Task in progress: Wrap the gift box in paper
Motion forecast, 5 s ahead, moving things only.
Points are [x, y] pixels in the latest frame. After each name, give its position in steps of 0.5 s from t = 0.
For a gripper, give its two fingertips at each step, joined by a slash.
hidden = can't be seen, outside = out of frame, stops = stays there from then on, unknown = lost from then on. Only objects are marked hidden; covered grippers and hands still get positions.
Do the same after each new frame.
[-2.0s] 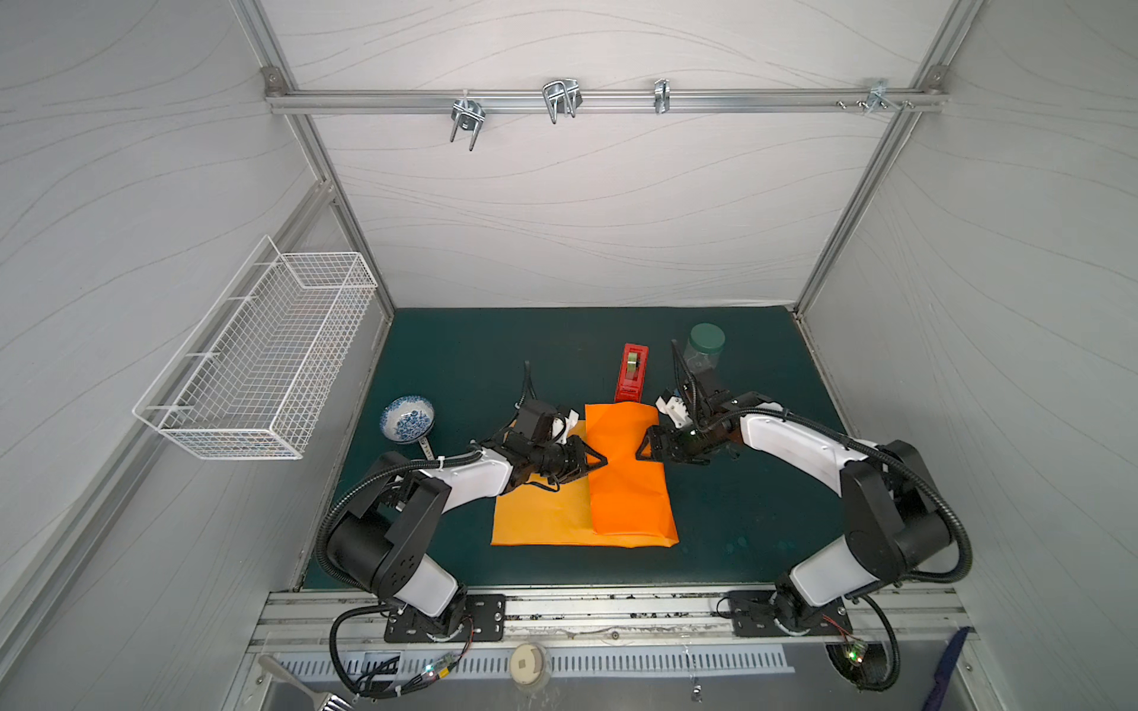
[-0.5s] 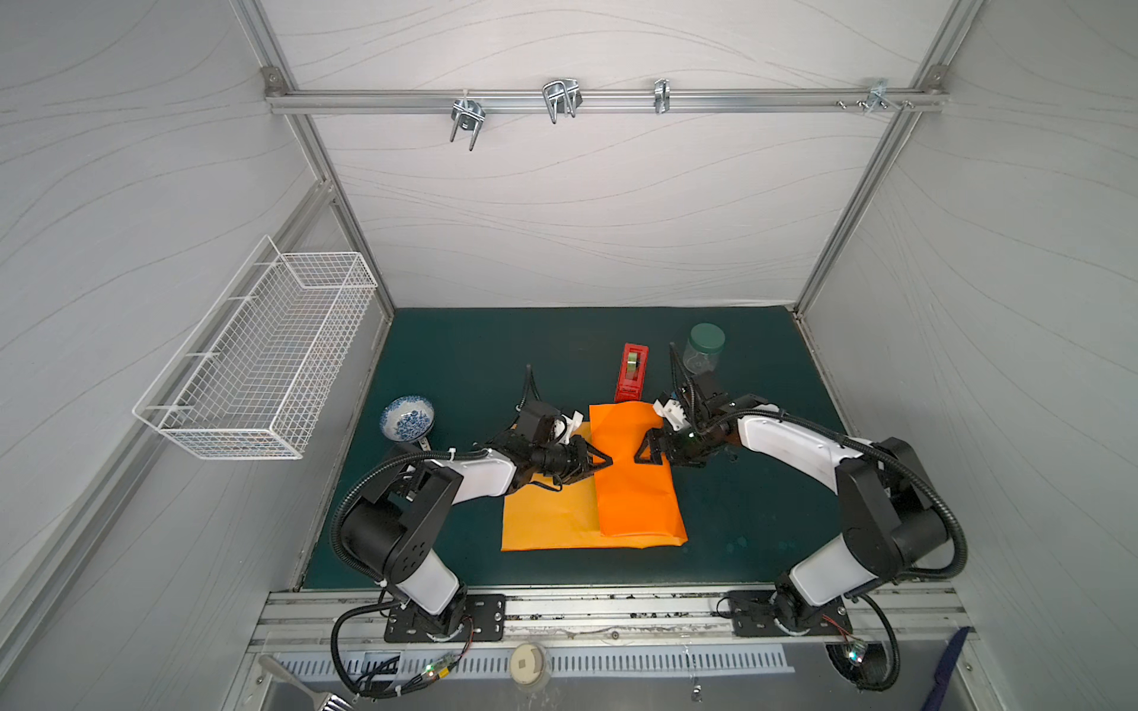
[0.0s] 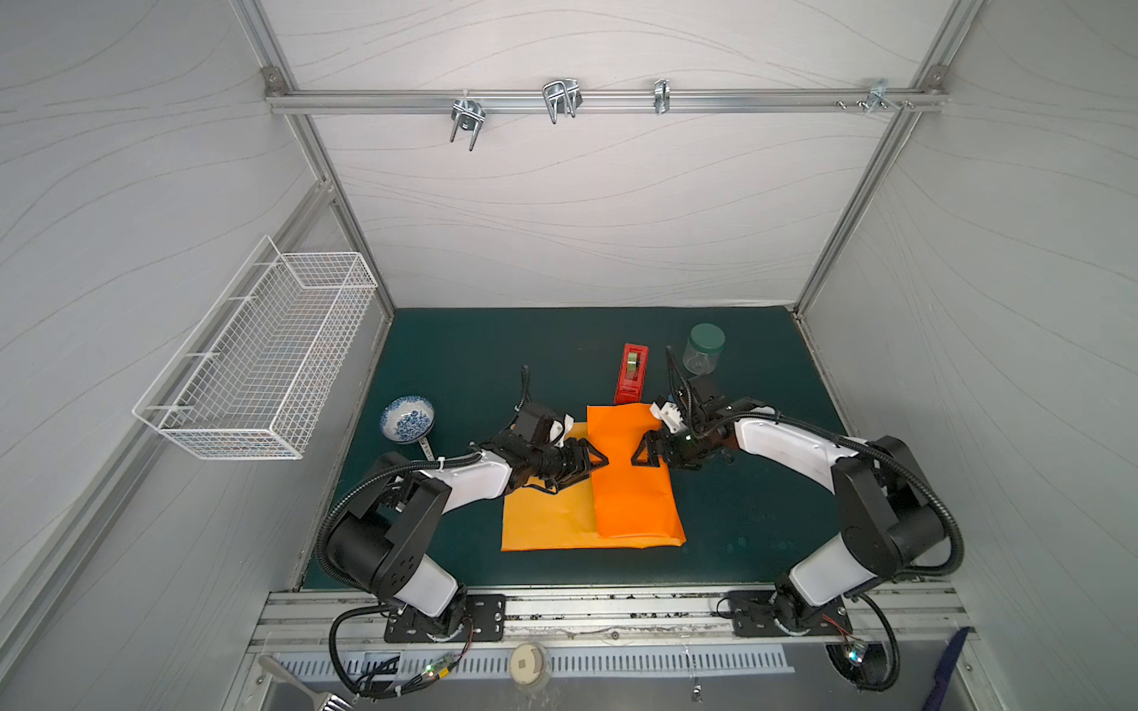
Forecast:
robot's left gripper: [590, 474]/[608, 463] [602, 474]/[619, 467] [608, 469]/[617, 466] [609, 469]/[616, 466] [609, 469]/[616, 466] [602, 471]/[618, 465] [543, 456]/[567, 445] [493, 504]/[522, 489] [494, 546]/[525, 529] [518, 530]/[545, 516] [518, 484]/[542, 472]

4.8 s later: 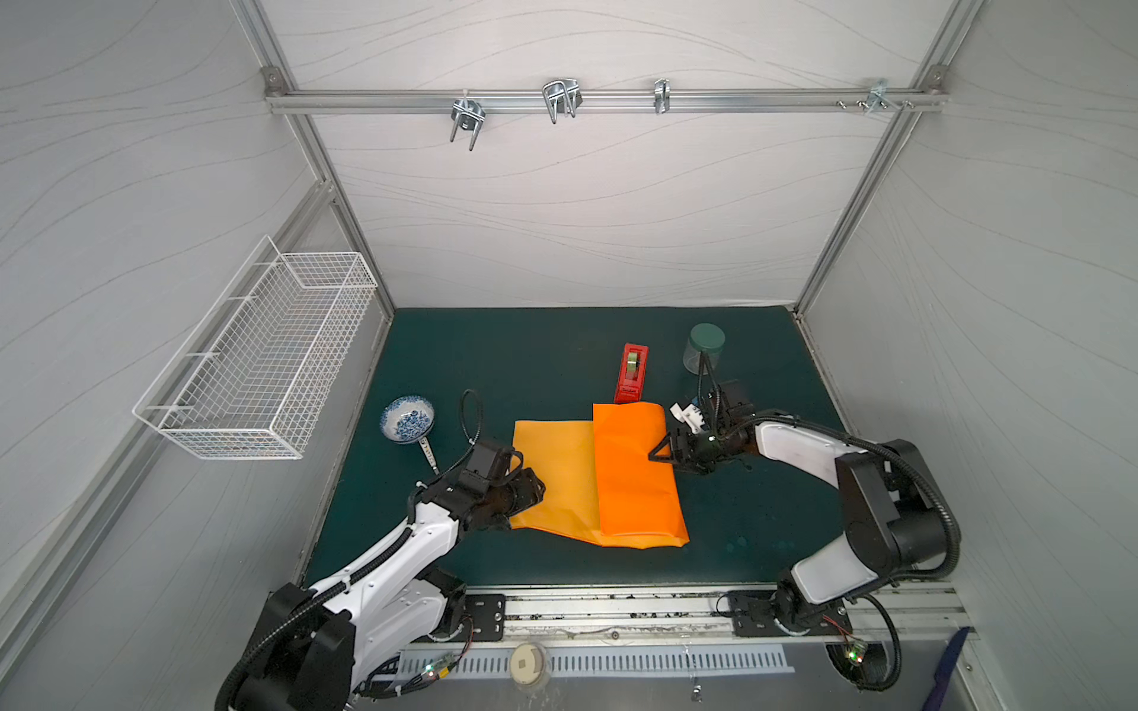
robot's left gripper: [519, 500]/[544, 487] [517, 482]/[534, 470] [524, 469]/[531, 463] [524, 454]/[525, 454] [538, 445]/[539, 444] [567, 440]/[568, 439] [595, 442]/[596, 442] [585, 446]/[587, 445] [541, 465]/[545, 464] [544, 446]/[552, 444] [537, 465]/[553, 458]

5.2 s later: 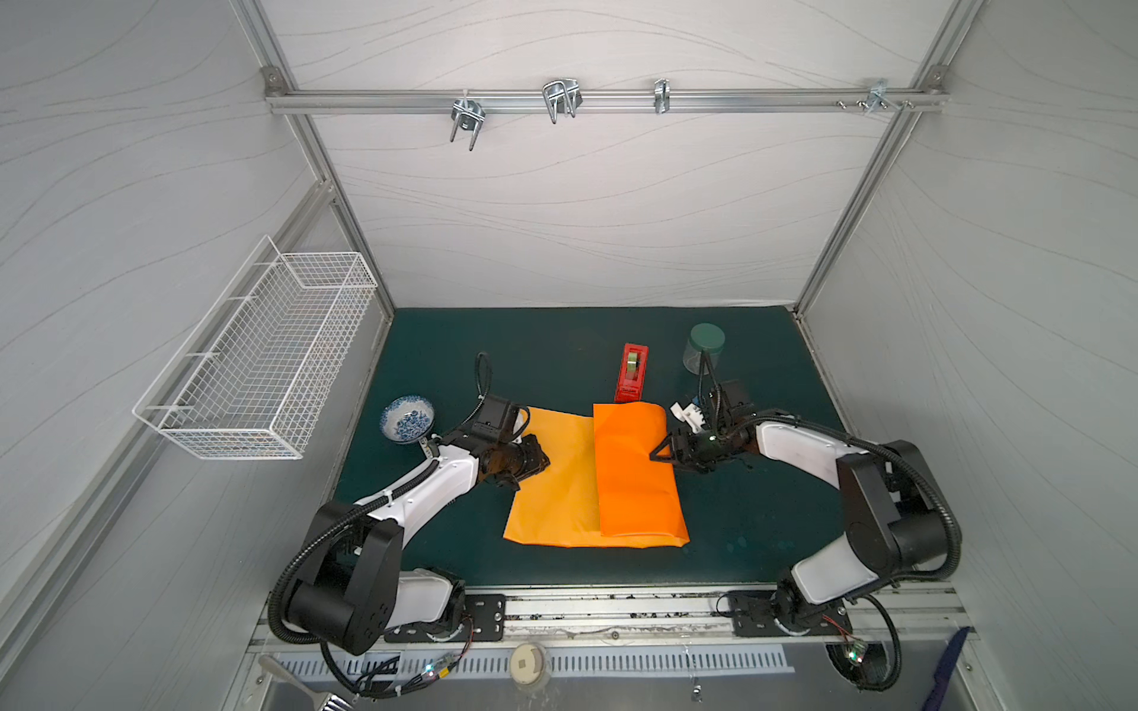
orange wrapping paper: [599, 478] [599, 478] [600, 476] [601, 476] [606, 476] [614, 476] [623, 476] [629, 476] stops
robot's left gripper: [535, 467]/[548, 461] [525, 473]/[537, 468] [527, 483]/[543, 477] [524, 472]/[533, 470] [531, 463]/[533, 463] [549, 458]/[549, 458] [587, 446]/[588, 446] [597, 450]/[597, 450] [612, 450]/[612, 450] [622, 440]/[623, 440] [634, 440]/[635, 440]

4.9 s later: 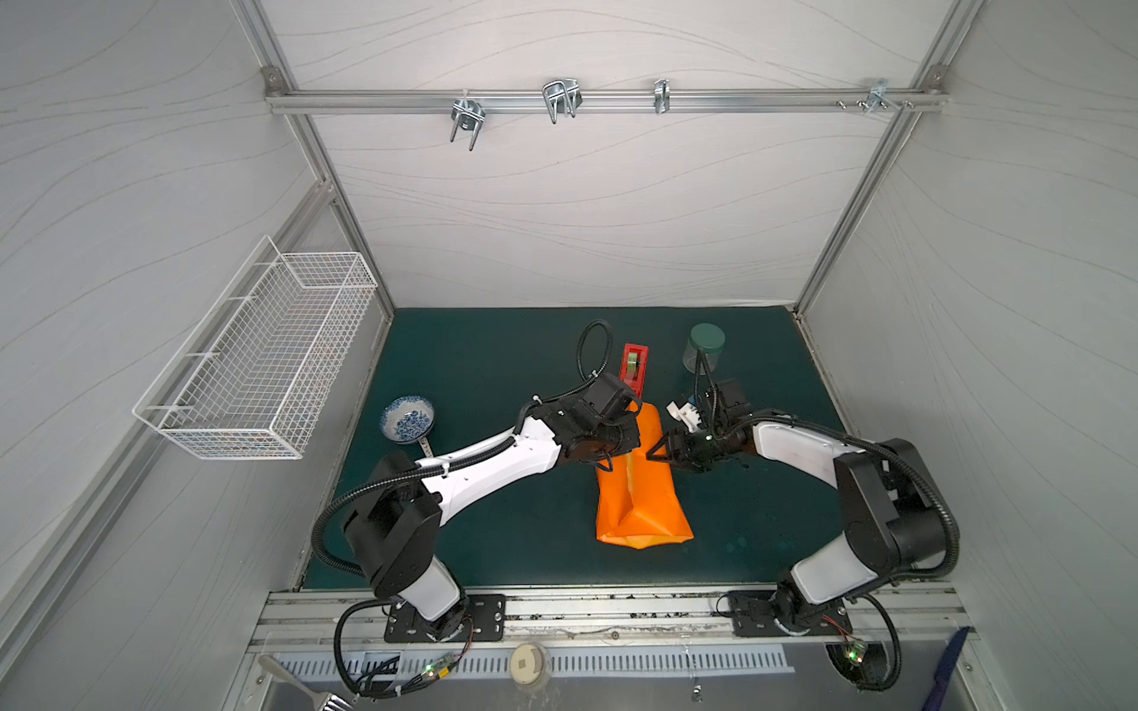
robot's left gripper: [633, 438]/[633, 438] [640, 442]/[640, 442] [645, 450]/[645, 449] [644, 453]/[645, 452] [644, 453]/[644, 453] [644, 454]/[647, 452] [645, 454]/[655, 449] [646, 454]/[663, 446] [646, 453]/[663, 445] [607, 443]/[630, 434] [594, 458]/[618, 450]
robot's right gripper: [648, 459]/[661, 463] [648, 459]/[661, 463] [648, 459]/[661, 463] [648, 459]/[661, 463] [648, 459]/[661, 463] [647, 459]/[662, 463] [668, 448]/[692, 453] [671, 454]/[700, 460] [653, 460]/[679, 467] [654, 462]/[671, 468] [653, 461]/[669, 466]

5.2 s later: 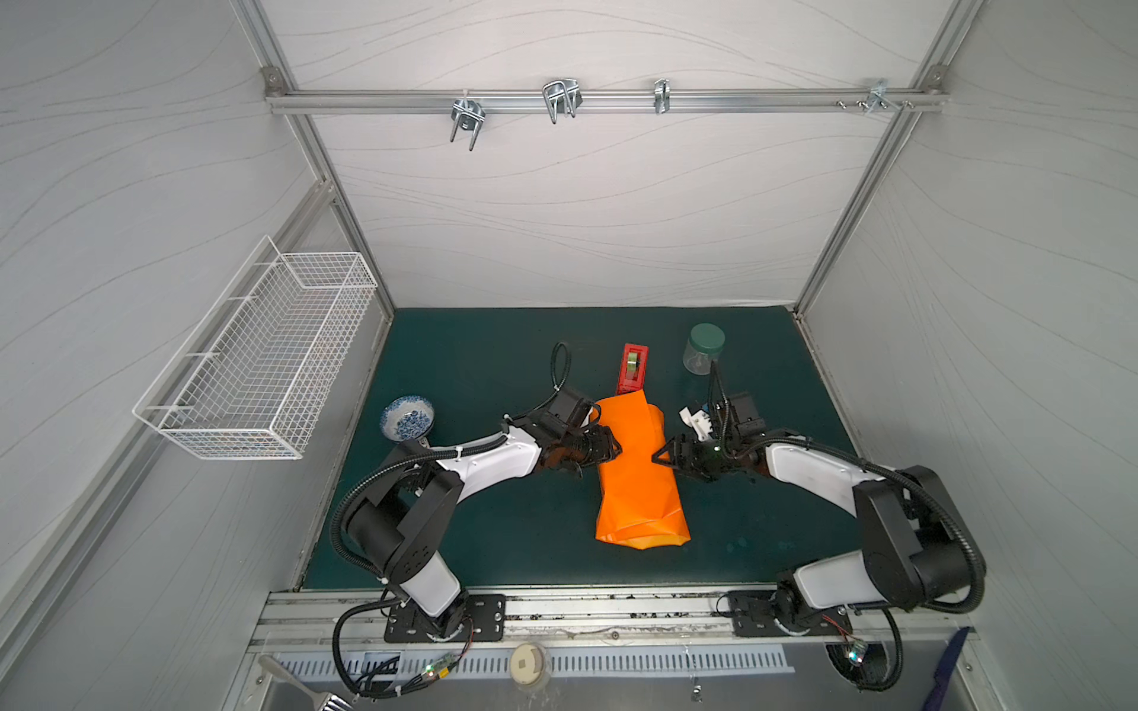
orange wrapping paper: [638, 473] [638, 473] [638, 473] [633, 474] [622, 476] stops
robot's left gripper: [598, 458]/[621, 451] [599, 456]/[623, 451] [599, 455]/[623, 451] [596, 458]/[623, 451] [583, 458]/[610, 452] stops
robot's right gripper: [653, 460]/[672, 466] [649, 449]/[673, 454] [644, 451]/[661, 453] [642, 453]/[656, 455] [631, 455]/[644, 458] [626, 456]/[640, 459] [634, 450]/[656, 455] [661, 404]/[687, 412] [636, 378]/[651, 384] [623, 377]/[633, 382] [619, 378]/[624, 382]

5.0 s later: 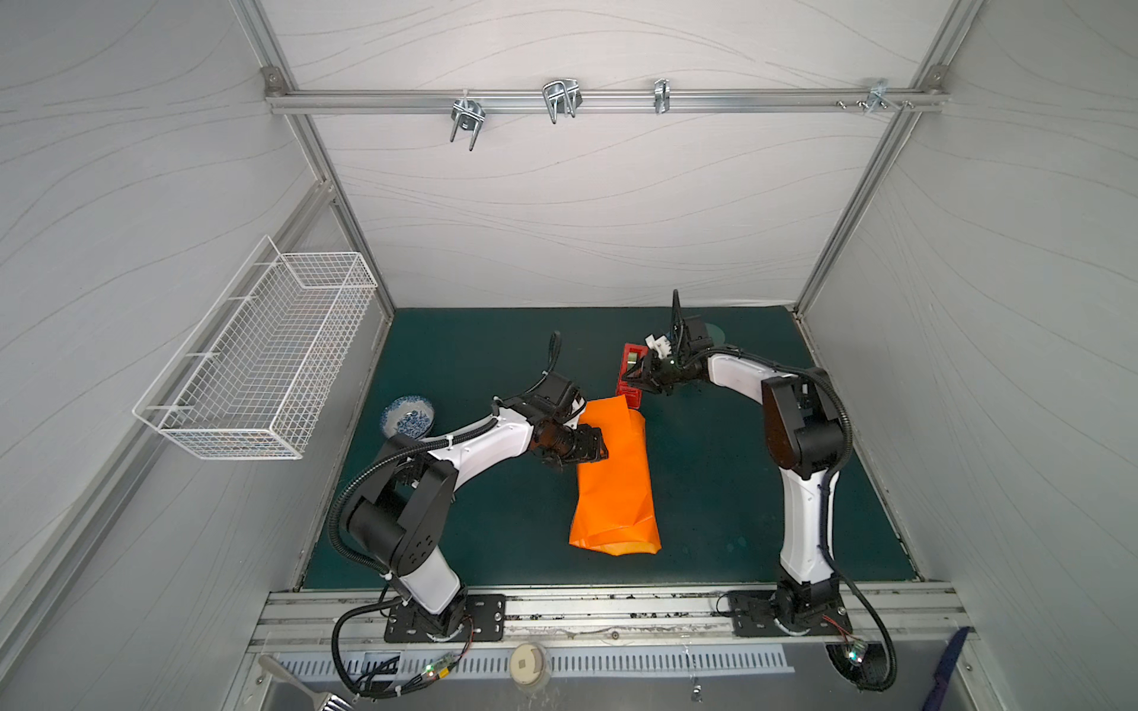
piece of clear tape: [629, 380] [629, 380] [627, 375] [626, 376] [624, 391] [627, 398] [631, 403] [631, 403] [636, 409] [648, 416] [656, 433]
robot's right gripper: [619, 378]/[624, 382] [618, 379]/[618, 379] [615, 369]/[615, 369] [613, 373]/[613, 373] [616, 388]/[616, 388] [619, 395]/[619, 395] [622, 401]/[622, 401] [624, 402]/[624, 402] [630, 412]/[630, 412] [654, 402]/[654, 402] [649, 423]/[649, 423]

